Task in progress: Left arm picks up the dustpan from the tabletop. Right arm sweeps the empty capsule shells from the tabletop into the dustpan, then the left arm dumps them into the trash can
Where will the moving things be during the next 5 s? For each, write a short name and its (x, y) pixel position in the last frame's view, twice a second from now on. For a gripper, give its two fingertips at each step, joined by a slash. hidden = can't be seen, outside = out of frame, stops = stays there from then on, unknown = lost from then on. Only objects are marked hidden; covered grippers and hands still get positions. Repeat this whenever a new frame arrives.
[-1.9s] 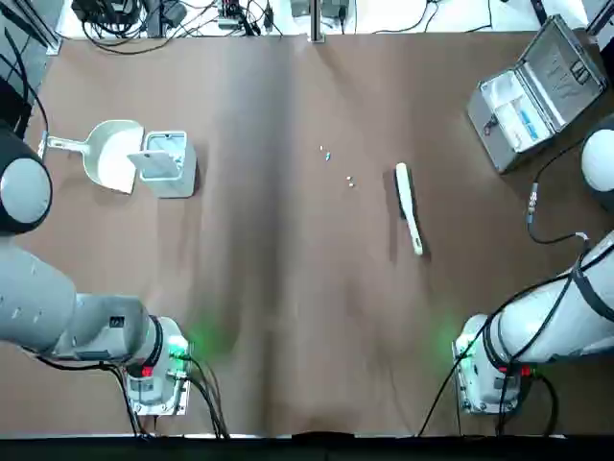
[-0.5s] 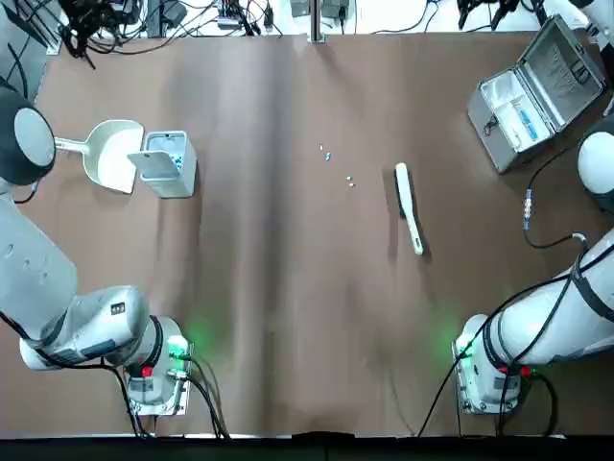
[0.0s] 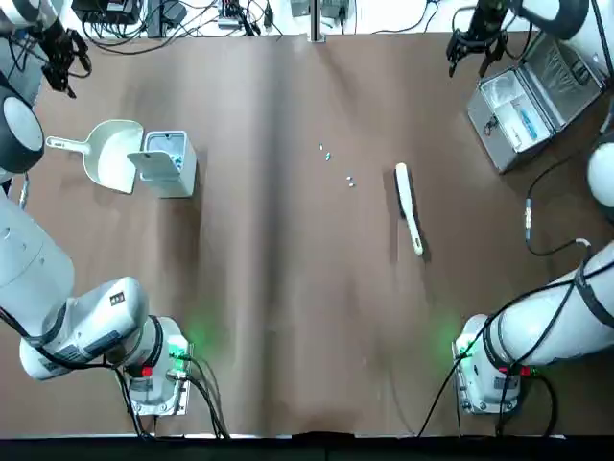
pale green dustpan: (108, 155) (108, 155) (108, 155) (108, 155) (108, 155) (108, 156) (102, 143) (110, 121) (129, 99) (148, 77) (164, 86)
left gripper: (74, 97)/(89, 70) (68, 130)/(81, 102) (64, 160)/(74, 131) (64, 166)/(75, 139) (65, 160)/(72, 141) (65, 154)/(70, 143) (57, 138)/(60, 129) (61, 117)/(64, 107) (78, 97)/(80, 85) (94, 76)/(97, 64) (111, 85)/(114, 73)
right gripper: (451, 77)/(481, 77) (449, 115)/(479, 114) (445, 151)/(474, 149) (421, 174)/(449, 174) (407, 199)/(433, 198) (404, 218)/(426, 216) (405, 228)/(424, 225) (405, 228)/(423, 224) (404, 223)/(422, 219) stops

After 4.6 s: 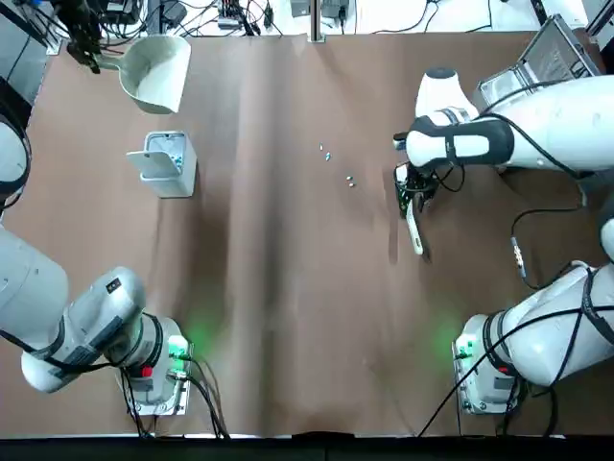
pale green dustpan: (152, 73) (167, 89) (183, 105) (198, 119) (213, 128) (228, 135) (240, 141) (256, 146) (272, 151) (288, 158) (295, 159)
white hand brush: (408, 206) (408, 206) (408, 206) (408, 206) (408, 206) (407, 207) (406, 207) (405, 203) (405, 194) (406, 180) (401, 173)
left gripper: (97, 72)/(100, 60) (115, 89)/(117, 76) (132, 105)/(135, 93) (150, 120)/(153, 109) (166, 128)/(168, 116) (182, 133)/(183, 122) (196, 139)/(197, 129) (213, 144)/(215, 133) (230, 149)/(232, 138) (247, 154)/(249, 144) (255, 156)/(257, 145)
right gripper: (403, 217)/(421, 212) (404, 222)/(421, 217) (405, 227)/(421, 222) (406, 232)/(421, 227) (407, 233)/(420, 229) (407, 233)/(418, 229) (408, 233)/(417, 229) (406, 228)/(417, 224) (406, 219)/(416, 215) (405, 205)/(416, 201) (398, 198)/(408, 195)

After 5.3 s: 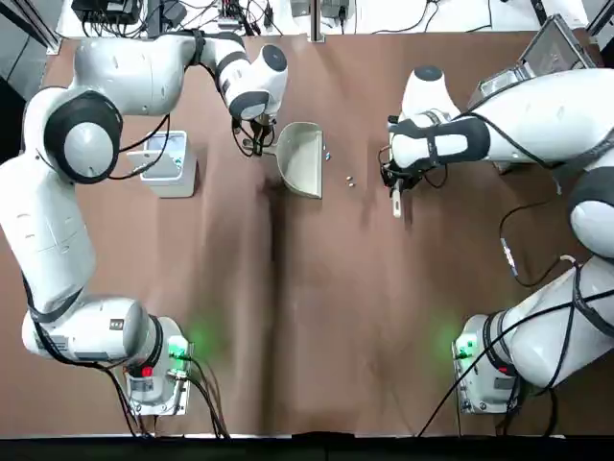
white hand brush: (395, 171) (384, 174) (373, 176) (361, 177) (348, 177) (343, 173) (337, 168) (330, 172) (324, 174) (317, 176) (312, 174)
right gripper: (390, 196)/(401, 194) (378, 199)/(389, 198) (366, 202)/(376, 202) (352, 202)/(363, 203) (341, 202)/(351, 203) (334, 197)/(345, 198) (328, 192)/(339, 193) (322, 196)/(332, 197) (316, 198)/(326, 199) (308, 199)/(319, 201) (302, 197)/(313, 199)

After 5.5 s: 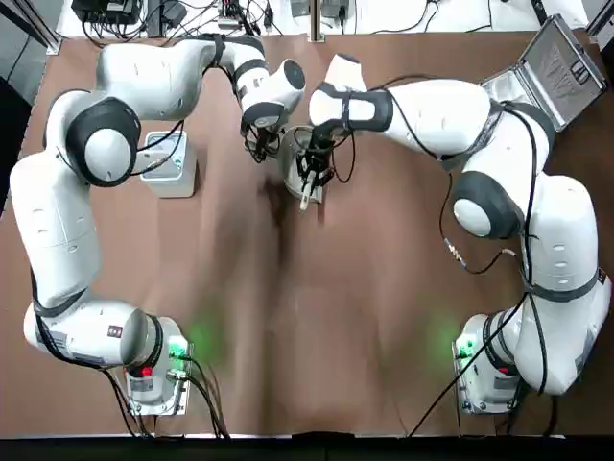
pale green dustpan: (299, 162) (299, 162) (299, 162) (298, 160) (297, 158) (297, 153) (300, 130) (304, 92) (292, 36) (258, 21) (229, 13)
white hand brush: (312, 167) (314, 162) (315, 156) (315, 150) (315, 146) (319, 123) (364, 88) (400, 98) (415, 143) (409, 181) (408, 199)
blue-white capsule shell: hidden hidden hidden hidden hidden (300, 141) (304, 117) (303, 80) (289, 30) (260, 11) (236, 2)
blue-white capsule shell: hidden hidden hidden hidden hidden (295, 151) (296, 128) (296, 90) (286, 37) (257, 19) (233, 10)
blue-white capsule shell: hidden hidden hidden hidden hidden (303, 159) (306, 137) (295, 95) (284, 42) (255, 25) (231, 15)
blue-white capsule shell: hidden hidden hidden hidden hidden (306, 159) (307, 138) (293, 100) (283, 46) (254, 28) (229, 19)
blue-white capsule shell: hidden (304, 186) (303, 186) (303, 184) (303, 181) (304, 177) (307, 153) (293, 105) (285, 50) (255, 32) (229, 23)
left gripper: (259, 162)/(261, 151) (259, 162)/(261, 151) (259, 162)/(261, 150) (259, 160)/(261, 149) (259, 158)/(261, 147) (258, 155)/(260, 143) (258, 138)/(260, 126) (260, 111)/(261, 97) (247, 66)/(248, 51) (216, 48)/(216, 33) (192, 39)/(190, 24)
right gripper: (302, 189)/(313, 191) (304, 187)/(315, 189) (307, 182)/(318, 183) (309, 175)/(321, 176) (309, 170)/(321, 171) (315, 144)/(328, 142) (363, 108)/(375, 105) (400, 119)/(413, 115) (414, 166)/(427, 161) (409, 204)/(422, 199) (407, 223)/(420, 219)

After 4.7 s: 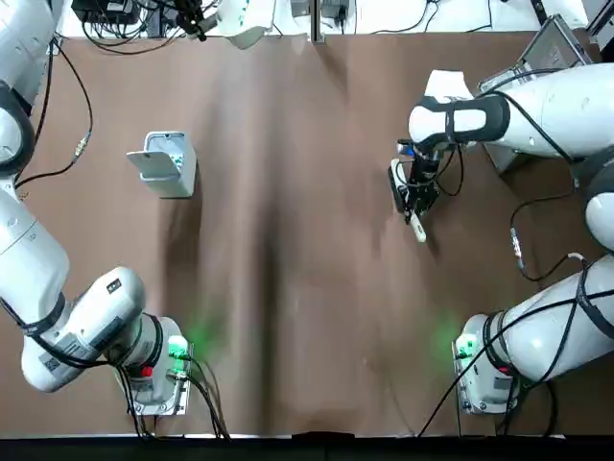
pale green dustpan: (242, 14) (216, 11) (179, 7) (156, 14) (144, 22) (135, 31) (131, 53) (127, 74) (133, 80) (136, 85) (137, 89)
blue-white capsule shell: (247, 2) (225, 2) (190, 3) (170, 4) (159, 7) (149, 16) (135, 47) (121, 77) (121, 93) (130, 118) hidden
blue-white capsule shell: (244, 11) (222, 9) (188, 7) (167, 11) (155, 15) (144, 24) (132, 56) (120, 87) (122, 101) (134, 124) hidden
blue-white capsule shell: (242, 16) (220, 14) (187, 10) (165, 16) (152, 22) (141, 33) (130, 65) (119, 97) (124, 111) (138, 131) hidden
blue-white capsule shell: (241, 20) (219, 18) (186, 12) (164, 19) (151, 25) (140, 37) (130, 70) (120, 102) (127, 117) (142, 137) hidden
blue-white capsule shell: (241, 24) (218, 22) (186, 13) (163, 21) (150, 28) (139, 40) (131, 74) (123, 108) (132, 123) (144, 143) hidden
left gripper: (202, 39)/(201, 25) (182, 38)/(180, 23) (147, 25)/(147, 12) (125, 26)/(126, 12) (111, 30)/(113, 16) (99, 34)/(102, 20) (90, 38)/(95, 26) (81, 42)/(88, 32) stops
right gripper: (407, 222)/(419, 217) (408, 224)/(420, 220) (409, 227)/(422, 223) (407, 222)/(421, 219) (405, 221)/(423, 217) (404, 211)/(426, 206) (413, 170)/(438, 168) (421, 129)/(450, 130) (446, 77)/(476, 78) (459, 64)/(489, 61) (483, 39)/(516, 32)

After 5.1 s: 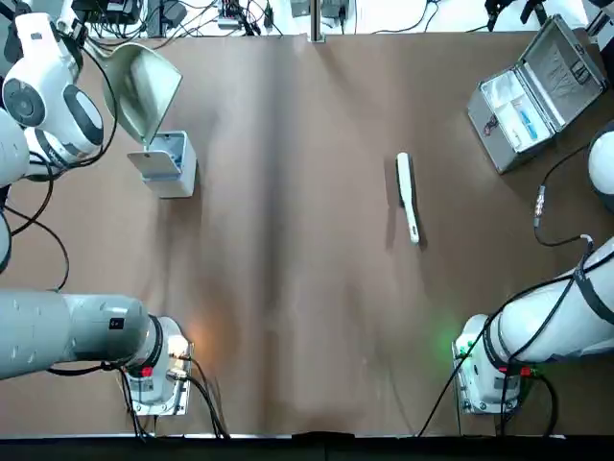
pale green dustpan: (137, 89) (134, 90) (137, 93) (143, 97) (143, 94) (139, 75) (135, 61) (126, 43) (100, 30) (100, 27) (100, 36)
left gripper: (80, 44)/(87, 35) (74, 44)/(82, 35) (82, 44)/(89, 35) (94, 41)/(102, 33) (95, 37)/(103, 29) (89, 16)/(97, 8) (84, 5)/(92, 0) outside outside outside (52, 24)/(57, 10)
right gripper: (490, 31)/(524, 23) (497, 30)/(531, 22) (498, 30)/(531, 22) (498, 30)/(531, 22) (498, 28)/(531, 19) (498, 27)/(531, 18) (498, 27)/(531, 18) (498, 27)/(531, 18) (498, 27)/(531, 18) (498, 25)/(532, 17) (499, 20)/(532, 13)

